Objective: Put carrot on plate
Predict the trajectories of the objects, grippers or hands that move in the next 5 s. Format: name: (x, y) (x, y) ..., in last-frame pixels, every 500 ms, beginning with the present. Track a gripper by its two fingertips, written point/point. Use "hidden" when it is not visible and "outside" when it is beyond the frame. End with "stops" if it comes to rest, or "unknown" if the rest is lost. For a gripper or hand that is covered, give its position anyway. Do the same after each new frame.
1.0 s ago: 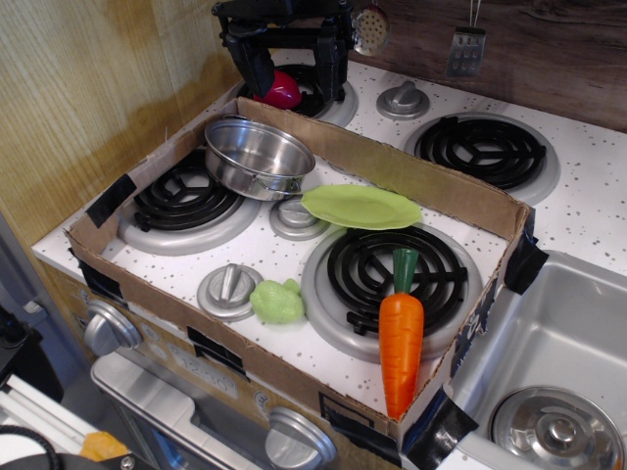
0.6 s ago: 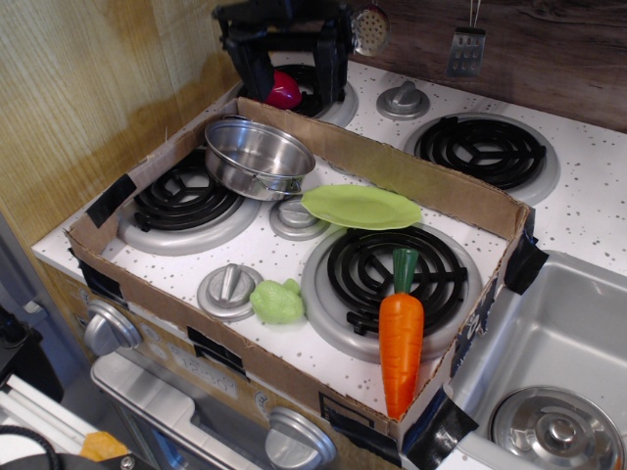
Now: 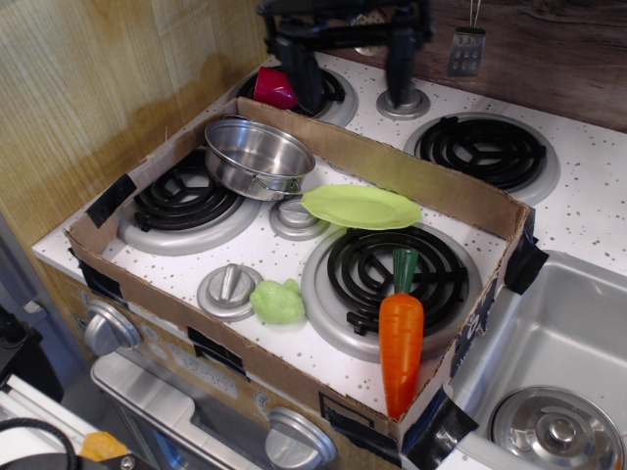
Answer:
orange toy carrot: (401, 337) (401, 337) (401, 337) (401, 337) (401, 337) (399, 337) (401, 334) (411, 267) (402, 164) (411, 170) (419, 188)
black robot gripper: (312, 112)/(398, 104) (327, 175)/(423, 168) (349, 244)/(447, 237) (357, 285)/(452, 279) (354, 322)/(442, 315) (362, 327)/(437, 319) (368, 328)/(436, 317) (380, 256)/(441, 255) (372, 162)/(424, 151) (376, 179)/(411, 156) (383, 196)/(420, 168)

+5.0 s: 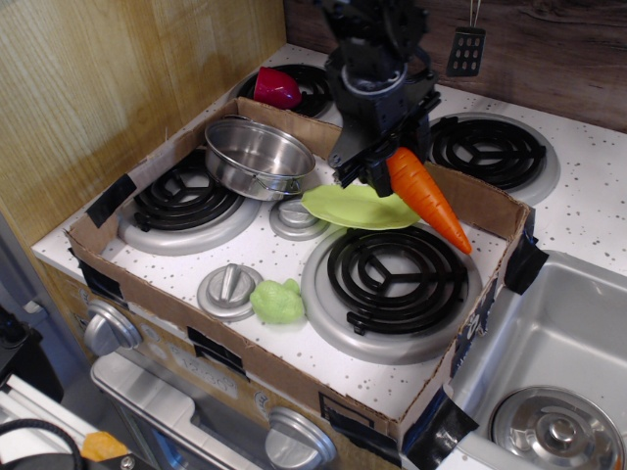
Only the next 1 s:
orange toy carrot: (419, 188) (415, 186) (392, 186)
black robot gripper: (383, 196)/(420, 168) (375, 187)/(417, 157) (345, 181)/(391, 145)

